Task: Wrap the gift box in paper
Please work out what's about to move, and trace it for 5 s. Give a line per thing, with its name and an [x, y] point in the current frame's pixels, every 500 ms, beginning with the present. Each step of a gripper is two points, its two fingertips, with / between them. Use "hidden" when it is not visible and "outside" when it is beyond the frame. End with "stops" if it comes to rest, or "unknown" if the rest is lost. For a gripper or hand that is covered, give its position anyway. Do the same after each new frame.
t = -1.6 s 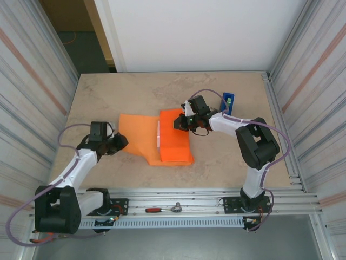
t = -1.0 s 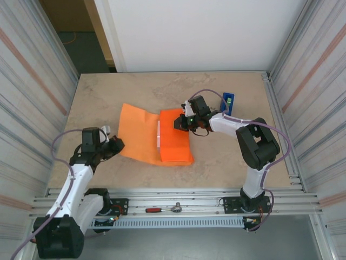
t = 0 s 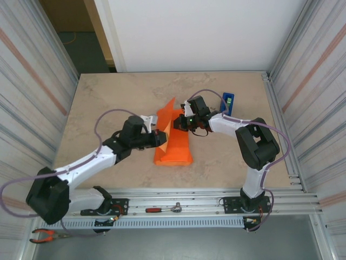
robot's left gripper: [168, 137]/[168, 137] [180, 144]/[180, 144] [183, 143]/[183, 143] [185, 141]/[185, 141] [186, 141]/[186, 140] [186, 141]/[186, 141] [186, 140]/[186, 140] [186, 140]/[186, 140] [168, 122]/[173, 120] [152, 127]/[159, 123] [158, 132]/[166, 129]
robot's right gripper: [173, 127]/[173, 127] [173, 127]/[173, 127] [173, 125]/[173, 125] [177, 120]/[181, 122] [184, 112]/[194, 117] [184, 112]/[197, 118] [180, 116]/[194, 121] [183, 124]/[193, 128] [185, 125]/[191, 127] [184, 126]/[189, 128] [182, 127]/[187, 129]

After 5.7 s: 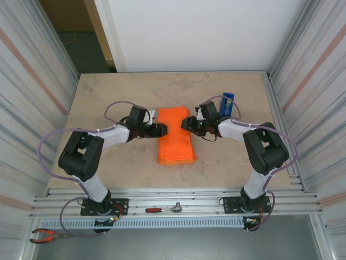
robot's right gripper: [181, 126]/[188, 129] [204, 106]/[213, 114] [234, 103]/[237, 109] [229, 106]/[231, 110] [227, 108]/[229, 111] [228, 109]/[228, 109] [228, 107]/[228, 107] [227, 114]/[227, 114] [226, 119]/[226, 119] [222, 123]/[222, 123] [212, 116]/[212, 117]

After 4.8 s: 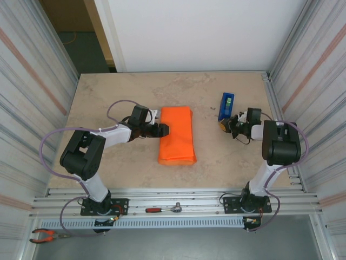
robot's right gripper: [219, 123]/[219, 123] [198, 114]/[198, 114] [190, 122]/[190, 122] [191, 127]/[191, 127] [190, 127]/[191, 127] [190, 126]/[191, 127] [189, 125]/[191, 126] stops

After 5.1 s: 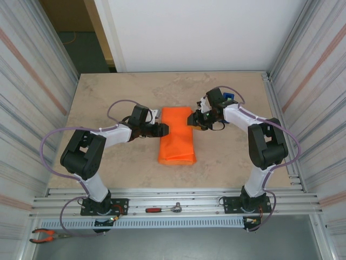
robot's left gripper: [162, 132]/[169, 132] [162, 132]/[169, 132] [162, 132]/[169, 132] [162, 132]/[169, 132] [162, 132]/[169, 132] [162, 132]/[169, 132] [158, 133]/[167, 132] [154, 135]/[163, 134] [158, 140]/[168, 139] [154, 130]/[164, 129] [163, 128]/[170, 127]
robot's right gripper: [187, 124]/[192, 127] [190, 126]/[195, 128] [196, 124]/[196, 124] [193, 127]/[194, 127] [193, 128]/[193, 128] [192, 129]/[193, 129] [194, 131]/[200, 134] [186, 138]/[197, 141] [185, 140]/[195, 143] [193, 129]/[204, 135] [192, 124]/[198, 128]

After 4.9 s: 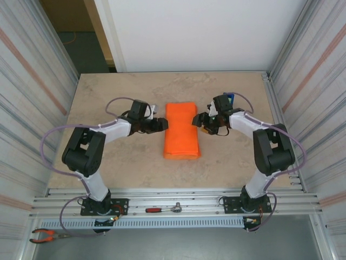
robot's left gripper: [160, 128]/[168, 126] [164, 129]/[171, 127] [164, 134]/[172, 133] [166, 136]/[173, 135] [165, 132]/[172, 132] [164, 142]/[174, 143] [162, 147]/[172, 149] [162, 147]/[172, 149] [162, 147]/[171, 149] [162, 148]/[172, 151] [162, 147]/[170, 147]
robot's right gripper: [193, 124]/[200, 129] [192, 120]/[201, 125] [212, 144]/[212, 144] [200, 150]/[200, 151] [206, 140]/[214, 145] [193, 142]/[205, 145] [195, 147]/[203, 149] [193, 146]/[198, 147] [192, 147]/[199, 148] [194, 145]/[195, 145] [194, 146]/[195, 146]

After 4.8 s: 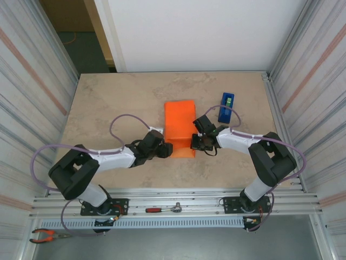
robot's left gripper: [160, 146]/[170, 147] [165, 147]/[169, 148] [169, 147]/[169, 147] [169, 148]/[169, 148] [168, 148]/[169, 148] [168, 148]/[169, 148] [163, 143]/[173, 144] [165, 146]/[169, 147] [167, 148]/[167, 148] [165, 148]/[169, 149] [164, 150]/[169, 151]
robot's right gripper: [194, 145]/[194, 145] [191, 147]/[198, 148] [192, 146]/[199, 147] [193, 147]/[197, 148] [192, 149]/[200, 151] [192, 150]/[203, 152] [193, 146]/[202, 148] stops

